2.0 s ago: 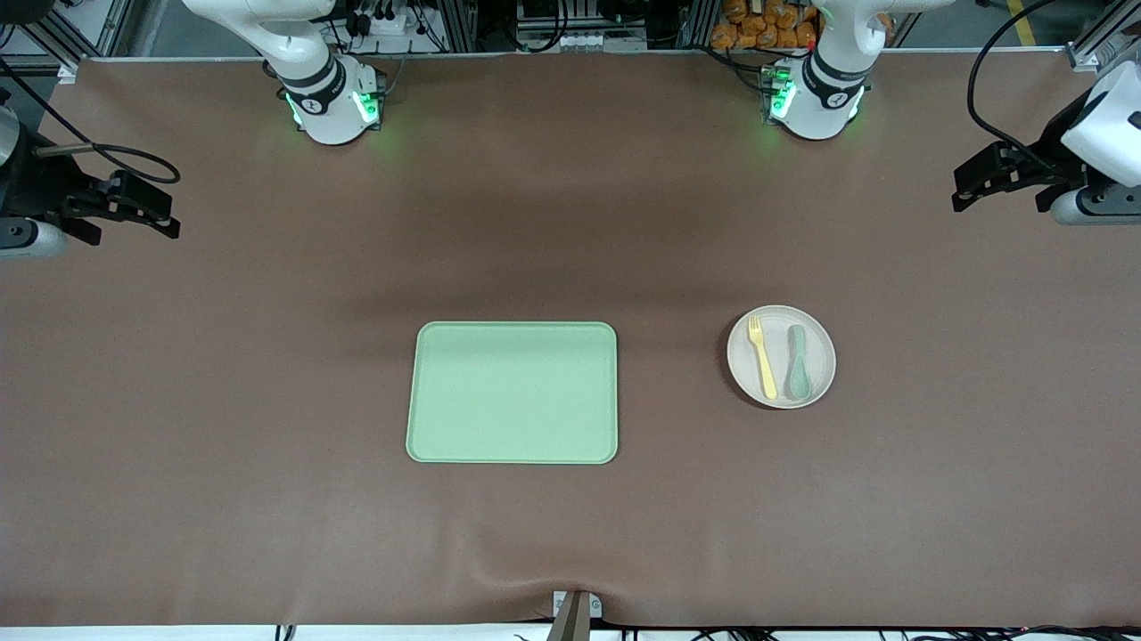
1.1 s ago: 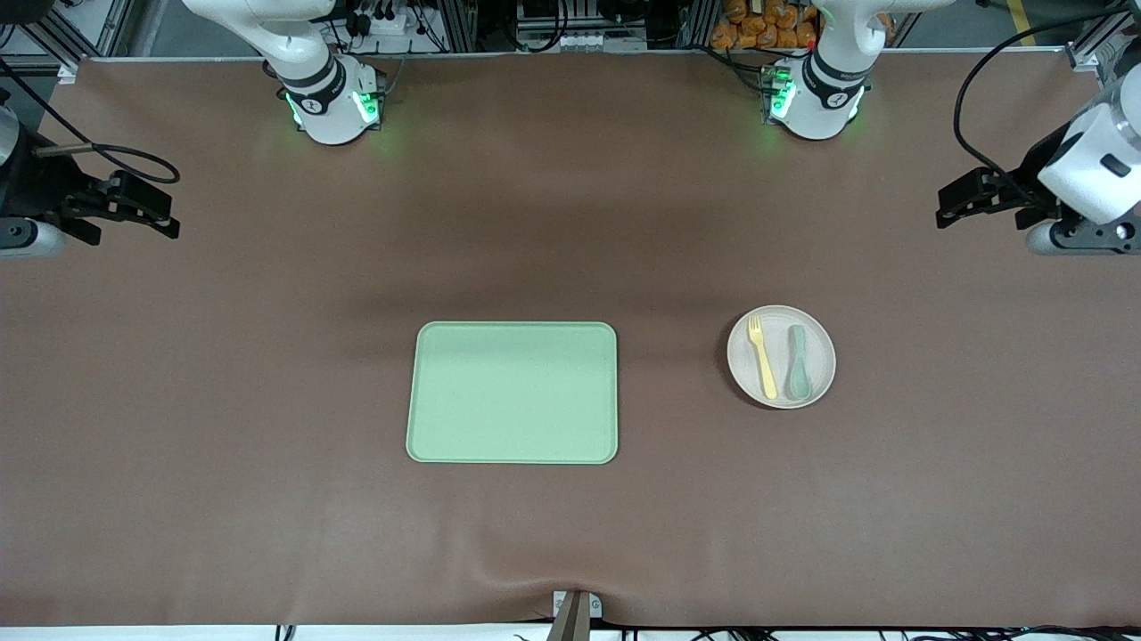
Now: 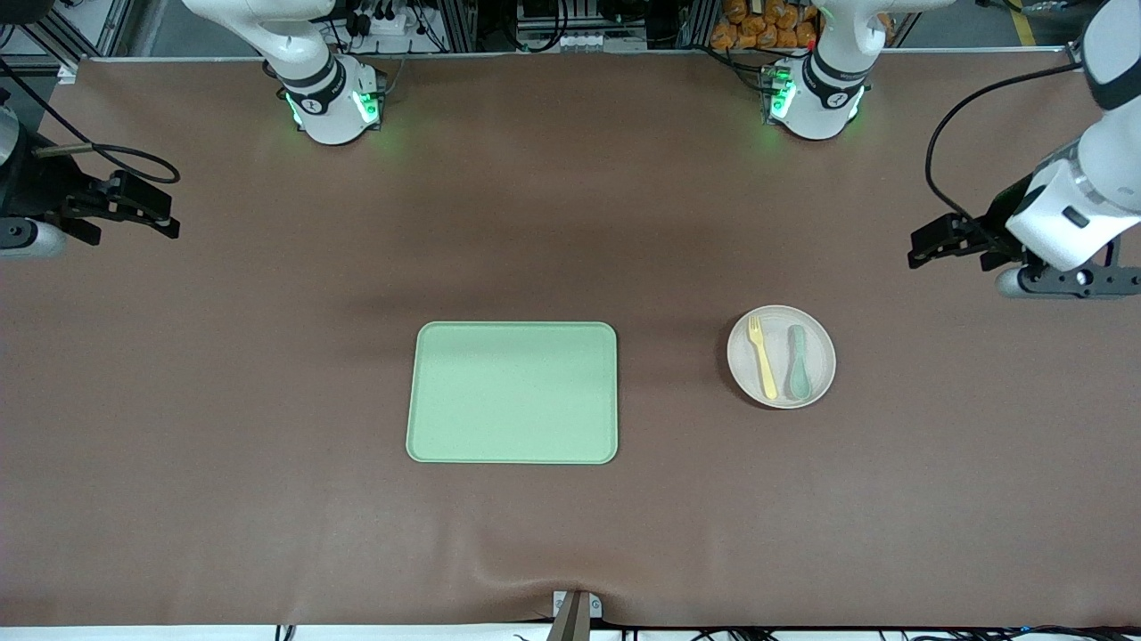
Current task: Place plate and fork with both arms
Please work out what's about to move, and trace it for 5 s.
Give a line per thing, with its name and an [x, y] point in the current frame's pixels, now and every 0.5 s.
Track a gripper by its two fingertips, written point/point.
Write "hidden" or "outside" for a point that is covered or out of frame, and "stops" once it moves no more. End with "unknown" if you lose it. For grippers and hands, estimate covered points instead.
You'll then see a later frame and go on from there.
round beige plate: [781, 356] [781, 356] [781, 356] [781, 356] [781, 356] [781, 356] [781, 356] [780, 357] [780, 359] [772, 361] [726, 369]
yellow fork: [761, 358] [761, 358] [761, 358] [761, 358] [761, 358] [761, 358] [761, 358] [762, 359] [762, 360] [756, 363] [709, 370]
pale green spoon: [797, 361] [797, 361] [797, 361] [798, 361] [799, 361] [799, 361] [799, 361] [799, 363] [799, 364] [792, 366] [746, 375]
robot's left gripper: [912, 264]/[979, 265] [874, 310]/[933, 309] [843, 349]/[891, 344] [842, 358]/[887, 354] [820, 361]/[863, 359] [823, 360]/[852, 360] [815, 359]/[836, 359] [817, 358]/[829, 359] [824, 360]/[829, 360] [827, 362]/[828, 362] [813, 377]/[815, 378]

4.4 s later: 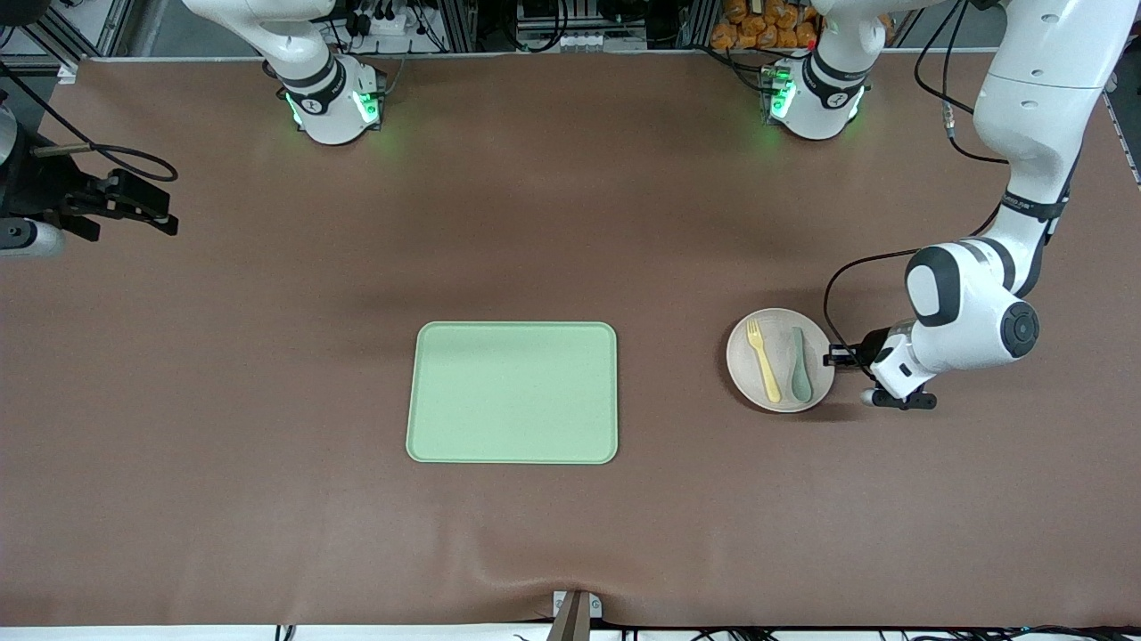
round beige plate: [779, 360] [732, 368] [686, 376] [622, 375] [588, 378] [572, 377] [563, 385] [553, 388] stops
yellow fork: [763, 361] [716, 369] [668, 377] [605, 375] [573, 378] [558, 377] [549, 385] [538, 388] stops
pale green spoon: [799, 365] [753, 374] [707, 383] [643, 381] [609, 383] [593, 382] [583, 391] [572, 392] stops
robot's left gripper: [826, 361]/[828, 361] [820, 374]/[822, 375] [744, 384]/[747, 384] [670, 377]/[672, 377] [639, 378]/[641, 378] [623, 378]/[625, 378] [611, 386]/[613, 386] [600, 388]/[602, 388] [590, 388]/[601, 389] [584, 396]/[629, 399] [712, 366]/[769, 368]
robot's right gripper: [101, 233]/[173, 228] [101, 234]/[173, 228] [103, 234]/[175, 228] [102, 234]/[174, 229] [101, 235]/[173, 229] [100, 235]/[172, 230] [97, 238]/[169, 234] [109, 254]/[177, 250] [134, 275]/[198, 271] [173, 312]/[236, 305] [241, 346]/[301, 335]

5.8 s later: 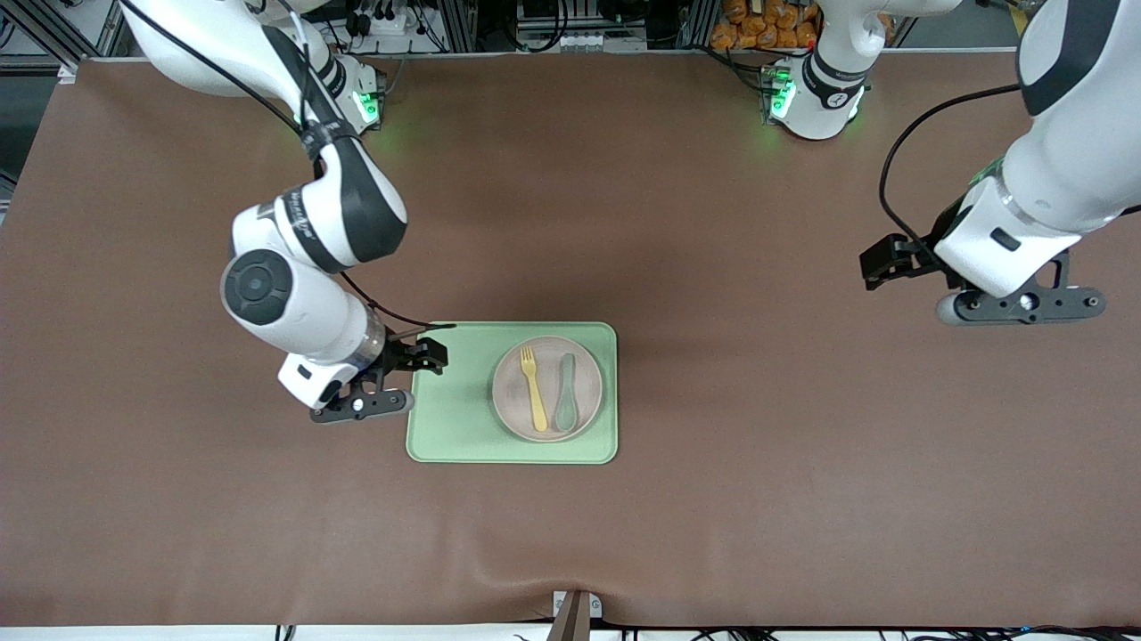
yellow fork: [533, 388] [533, 388] [533, 388] [533, 388] [533, 388] [533, 388] [533, 388] [534, 388] [529, 390] [496, 397] [451, 401]
robot's left gripper: [870, 283]/[945, 281] [906, 267]/[983, 263] [927, 236]/[1005, 234] [929, 218]/[1004, 215] [933, 216]/[1008, 212] [932, 217]/[1007, 213] [933, 218]/[1008, 214] [937, 219]/[1013, 215] [931, 225]/[1005, 221] stops
robot's right gripper: [382, 378]/[437, 369] [435, 397]/[489, 391] [467, 405]/[513, 397] [488, 402]/[526, 394] [514, 386]/[545, 380] [515, 391]/[541, 386] [521, 390]/[539, 386] [523, 388]/[539, 385] [530, 387]/[538, 386] [490, 393]/[498, 392] [440, 396]/[448, 396]

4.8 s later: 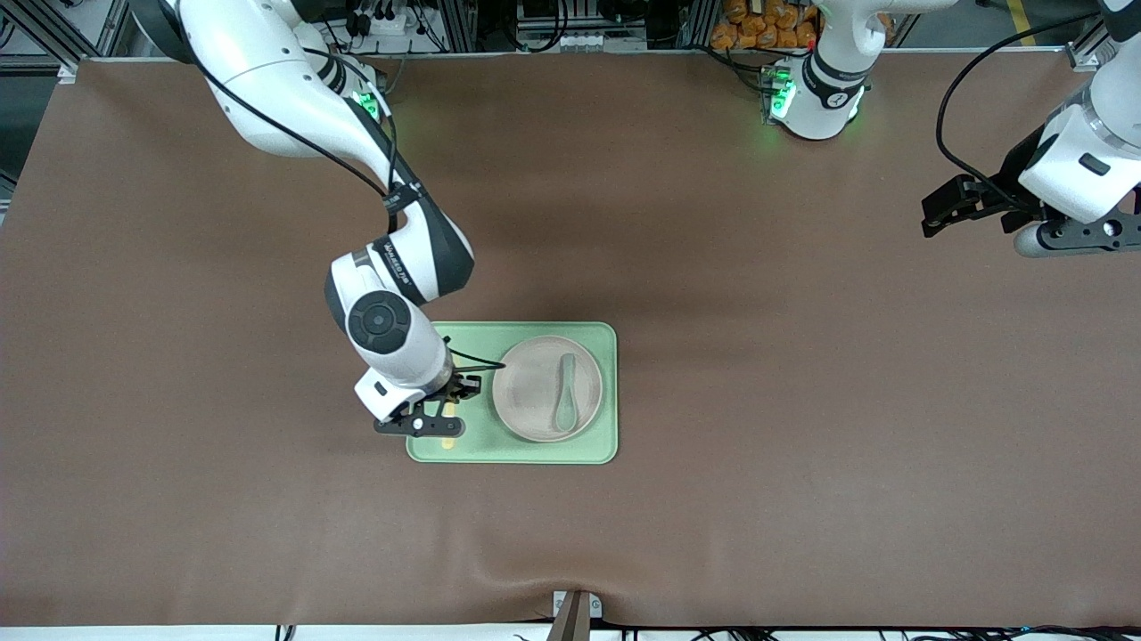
robot's left gripper: [928, 231]/[1000, 226] [934, 234]/[1006, 228] [935, 235]/[1007, 229] [935, 235]/[1008, 229] [936, 235]/[1009, 229] [942, 233]/[1014, 227] [947, 232]/[1021, 227] stops
robot's right gripper: [445, 398]/[453, 398] [447, 393]/[454, 393] [446, 390]/[455, 390] [415, 394]/[458, 396] [330, 380]/[386, 388] [226, 352]/[289, 350] [129, 304]/[198, 293] [120, 242]/[191, 235] [80, 235]/[156, 229] [72, 241]/[150, 236] [63, 227]/[142, 221]

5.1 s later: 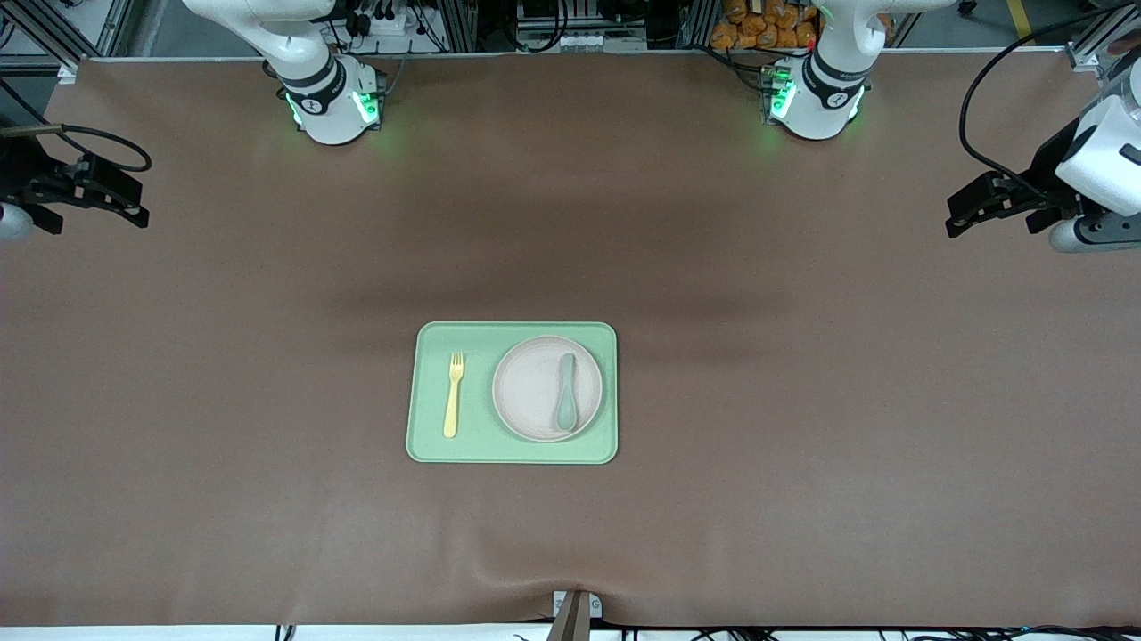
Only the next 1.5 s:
robot's right gripper: [64, 227]/[143, 221] [67, 224]/[146, 218] [72, 217]/[150, 211] [86, 210]/[161, 202]

